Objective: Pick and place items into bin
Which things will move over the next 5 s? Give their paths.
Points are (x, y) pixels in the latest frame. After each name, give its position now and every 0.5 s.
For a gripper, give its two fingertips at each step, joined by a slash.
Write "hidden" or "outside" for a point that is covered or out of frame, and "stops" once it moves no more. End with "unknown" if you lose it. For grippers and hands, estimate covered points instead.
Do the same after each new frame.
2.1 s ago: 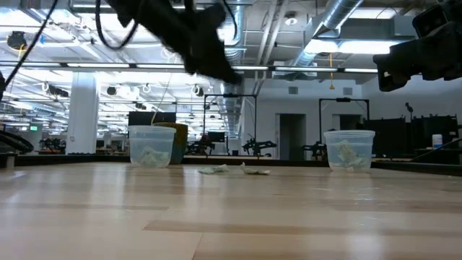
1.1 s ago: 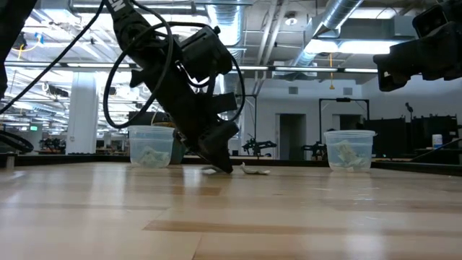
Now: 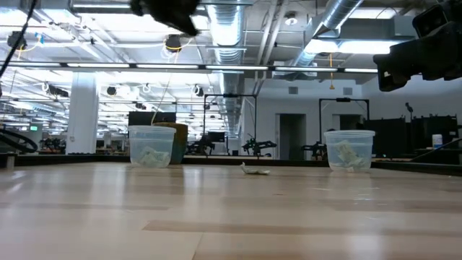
crumpled banknote: (183, 35) (155, 76) (151, 109) (149, 131) (148, 157) stops
crumpled banknote: (254, 171) (254, 171) (254, 171) (254, 171) (254, 171) (254, 171) (254, 171) (237, 157) (193, 122) (157, 99) (150, 117)
robot's left gripper: (196, 35)/(196, 35) (161, 81)/(161, 81) (159, 100)/(159, 100) (163, 97)/(169, 96) (229, 103)/(235, 98) (269, 144)/(276, 143) (256, 176)/(264, 176) (269, 140)/(270, 140) (207, 51)/(208, 51) (162, 98)/(162, 98) (158, 119)/(158, 119)

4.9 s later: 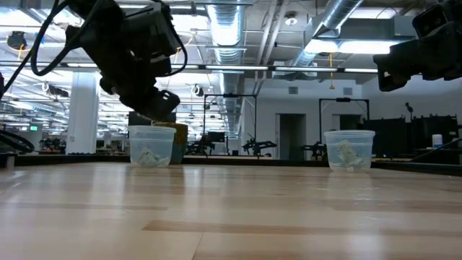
crumpled banknote: (150, 118) (150, 116) (151, 149) (152, 155) stops
robot's left gripper: (158, 117)/(158, 117) (159, 111)/(161, 112) (160, 91)/(172, 96) (168, 22)/(168, 16) (131, 31)/(125, 20) (129, 62)/(124, 53) (129, 75)/(125, 69) stops

